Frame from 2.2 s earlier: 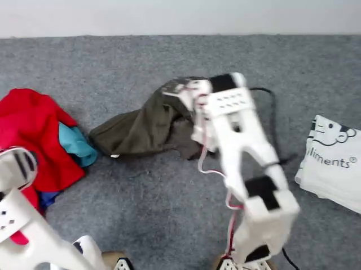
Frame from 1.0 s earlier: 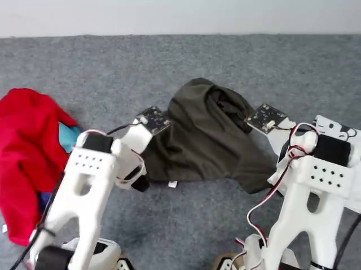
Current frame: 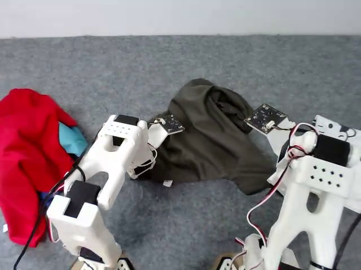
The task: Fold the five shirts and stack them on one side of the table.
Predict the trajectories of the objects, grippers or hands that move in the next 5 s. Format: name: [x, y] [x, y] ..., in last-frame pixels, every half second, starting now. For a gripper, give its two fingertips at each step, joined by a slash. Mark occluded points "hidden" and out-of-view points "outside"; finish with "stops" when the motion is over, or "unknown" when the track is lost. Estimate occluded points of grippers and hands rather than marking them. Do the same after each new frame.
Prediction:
dark olive T-shirt: [202, 141] [208, 128] [195, 123] [197, 110] [197, 141] [197, 172] [193, 157] [192, 147] [193, 129] [193, 115] [194, 127]
left gripper: [142, 172]/[139, 168] [125, 134]/[122, 129] [71, 90]/[65, 86] [47, 63]/[41, 59] [45, 87]/[37, 82] [42, 110]/[34, 105] [73, 91]/[67, 86] [97, 73]/[91, 70] [104, 54]/[99, 50] [103, 46]/[98, 42] [111, 74]/[107, 70]
right gripper: [276, 173]/[279, 169] [284, 162]/[288, 157] [337, 92]/[344, 89] [354, 61]/[360, 57] [353, 88]/[360, 85] [352, 115]/[359, 113] [318, 71]/[324, 69] [287, 35]/[292, 34] [289, 11]/[295, 9] [281, 4]/[287, 2] [272, 34]/[277, 31]

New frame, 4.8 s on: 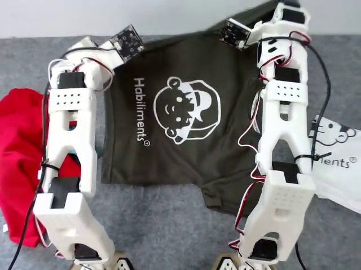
dark olive T-shirt: [193, 115] [195, 145] [195, 151] [195, 154] [195, 156] stops
left gripper: [108, 54]/[104, 51] [115, 103]/[111, 100] [117, 126]/[113, 123] [114, 136]/[110, 133] [113, 148]/[109, 145] [114, 140]/[110, 137] [117, 126]/[112, 124] [127, 130]/[123, 129] [120, 123]/[116, 122] [121, 127]/[117, 126] [106, 124]/[102, 123]
right gripper: [279, 5]/[284, 3] [262, 78]/[266, 74] [264, 111]/[268, 107] [261, 165]/[265, 161] [256, 189]/[261, 185] [256, 172]/[261, 168] [258, 145]/[262, 144] [248, 137]/[253, 136] [256, 126]/[261, 125] [257, 124]/[261, 123] [267, 124]/[272, 124]

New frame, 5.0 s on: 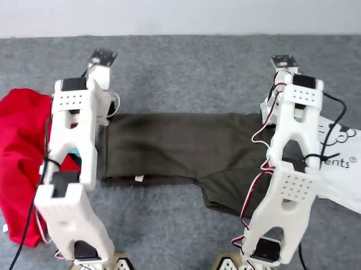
dark olive T-shirt: [192, 155] [192, 155] [192, 155] [192, 155] [192, 155] [190, 152] [187, 148] stops
left gripper: [106, 124]/[102, 123] [134, 121]/[130, 119] [208, 153]/[204, 148] [243, 211]/[241, 197] [238, 218]/[238, 209] [244, 197]/[242, 191] [237, 169]/[235, 164] [224, 151]/[222, 146] [214, 146]/[209, 139] [215, 148]/[208, 140] [220, 153]/[215, 148]
right gripper: [267, 124]/[272, 124] [293, 119]/[298, 119] [330, 177]/[335, 178] [316, 225]/[322, 226] stops

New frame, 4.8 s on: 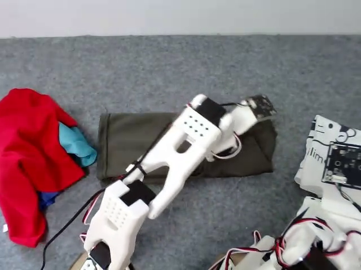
dark olive T-shirt: [185, 147] [185, 147] [185, 147] [185, 147] [185, 147] [185, 147] [185, 147] [186, 146] [189, 146] [204, 145] [223, 143]
teal shirt: [74, 145] [74, 145] [74, 145] [74, 145] [62, 150] [55, 151] stops
dark blue shirt: [47, 198] [47, 198] [47, 198] hidden hidden [36, 202] stops
left gripper: [222, 155]/[218, 150] [216, 150]/[212, 145] [201, 142]/[197, 139] [133, 138]/[128, 137] [75, 147]/[70, 147] [80, 148]/[67, 147] [100, 144]/[84, 142] [108, 144]/[98, 142] [123, 142]/[117, 140] [161, 134]/[156, 132] [213, 133]/[209, 130]

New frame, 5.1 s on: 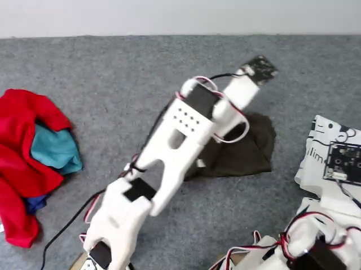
left gripper: [226, 134]/[222, 130] [245, 128]/[241, 124] [235, 125]/[223, 115] [219, 136]/[213, 130] [235, 151]/[232, 146] [245, 159]/[242, 154] [232, 156]/[228, 151] [226, 157]/[222, 153] [220, 159]/[215, 155] [175, 143]/[170, 140] [130, 127]/[124, 126]
right gripper: [316, 225]/[322, 226] [316, 225]/[322, 226] [316, 225]/[322, 226] [316, 225]/[322, 226] [316, 225]/[322, 226] [316, 225]/[322, 226] [316, 225]/[322, 226] [316, 225]/[322, 226] [316, 225]/[322, 226] [303, 210]/[308, 211] [290, 196]/[295, 196]

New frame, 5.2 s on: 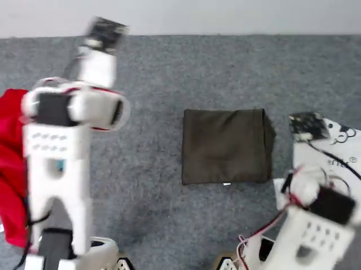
dark olive T-shirt: [227, 146] [227, 146] [228, 146] [228, 146] [227, 151] [223, 161] [220, 172] [219, 168] [221, 151] [222, 149] [223, 147]
left gripper: [112, 121]/[106, 120] [54, 138]/[49, 138] [35, 142]/[29, 142] [31, 144]/[25, 144] [34, 145]/[28, 145] [34, 145]/[28, 145] [34, 145]/[28, 145] [33, 146]/[28, 146] stops
right gripper: [285, 190]/[290, 190] [252, 161]/[257, 160] [261, 152]/[270, 152] [250, 130]/[267, 131] [238, 135]/[256, 137] [231, 144]/[243, 144] [223, 153]/[231, 151] [222, 145]/[227, 141] [218, 131]/[223, 128] [193, 150]/[198, 146] [173, 165]/[178, 161]

